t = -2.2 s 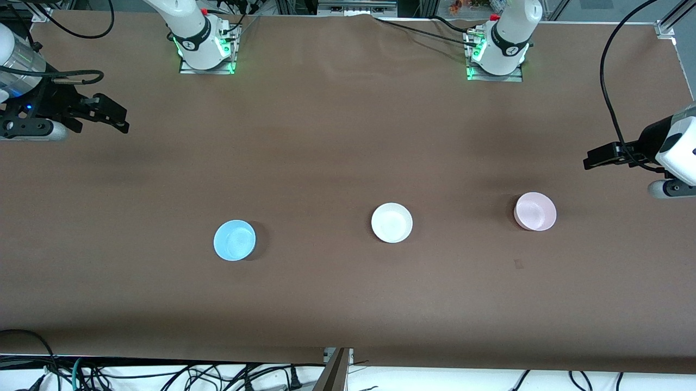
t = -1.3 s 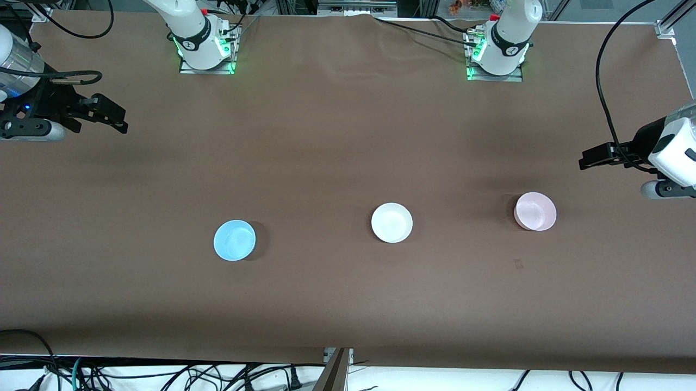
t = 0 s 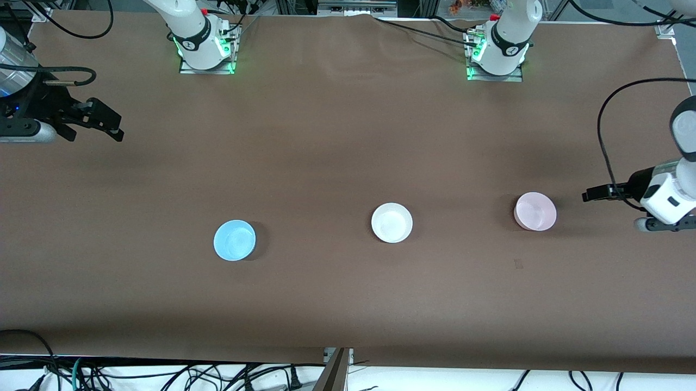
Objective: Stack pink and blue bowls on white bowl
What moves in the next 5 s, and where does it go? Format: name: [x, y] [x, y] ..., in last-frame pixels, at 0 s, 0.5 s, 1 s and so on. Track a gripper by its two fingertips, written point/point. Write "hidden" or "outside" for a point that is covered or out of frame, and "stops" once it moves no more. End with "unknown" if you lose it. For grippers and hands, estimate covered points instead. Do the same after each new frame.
pink bowl: [535, 212] [535, 212] [535, 212] [535, 212] [532, 209] [526, 214] [499, 217] [435, 217] [403, 223] [394, 222] [392, 222]
robot's left gripper: [585, 197]/[618, 196] [559, 204]/[585, 203] [546, 206]/[568, 206] [545, 208]/[559, 207] [548, 208]/[551, 208] [553, 212]/[553, 212] [517, 217]/[518, 217] [449, 210]/[450, 210] [417, 218]/[417, 217] [412, 216]/[413, 216] [410, 216]/[411, 216]
robot's right gripper: [76, 137]/[119, 138] [80, 141]/[123, 142] [80, 141]/[123, 142] [80, 141]/[122, 142] [79, 142]/[121, 142] [79, 142]/[122, 142] [94, 158]/[136, 158] [130, 178]/[167, 177] [157, 208]/[191, 208] [194, 226]/[221, 225] [198, 235]/[221, 234]

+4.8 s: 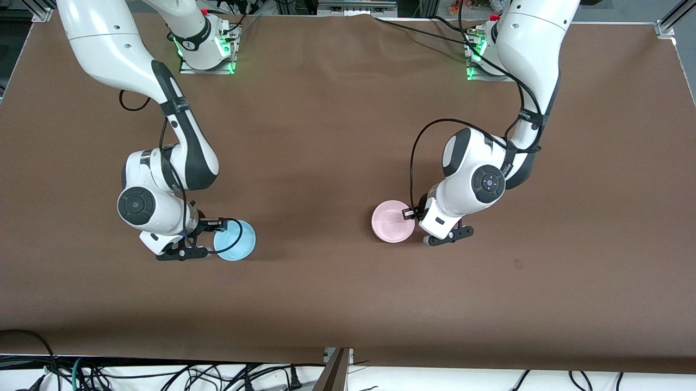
blue bowl: [235, 240] [235, 240] [234, 239] [239, 238] [256, 236] [310, 225] [378, 204] [388, 213] [393, 220] stops
robot's left gripper: [411, 215]/[411, 215] [409, 216]/[409, 216] [407, 218]/[411, 217] [411, 223]/[432, 218] [488, 220]/[521, 215] [574, 184]/[610, 176] [597, 166]/[637, 162] [593, 169]/[634, 165] [594, 173]/[635, 169] stops
robot's right gripper: [197, 230]/[220, 229] [202, 239]/[222, 237] [210, 241]/[218, 240] [215, 241]/[215, 241] [229, 237]/[229, 237] [292, 220]/[292, 220] [361, 197]/[362, 198] [371, 208]/[371, 208] [374, 214]/[374, 214] stops

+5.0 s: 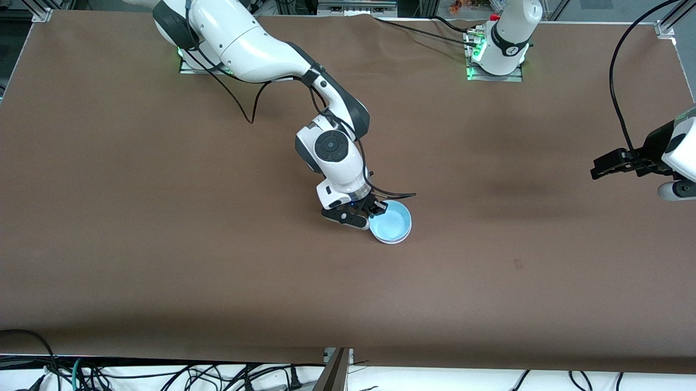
robot's right gripper: [371, 216]/[371, 216] [371, 215]/[371, 216] [366, 214]/[378, 218] [327, 221]/[356, 231] [235, 214]/[269, 222] [141, 149]/[182, 152] [99, 136]/[139, 134] [93, 136]/[134, 132] [78, 135]/[120, 132] stops

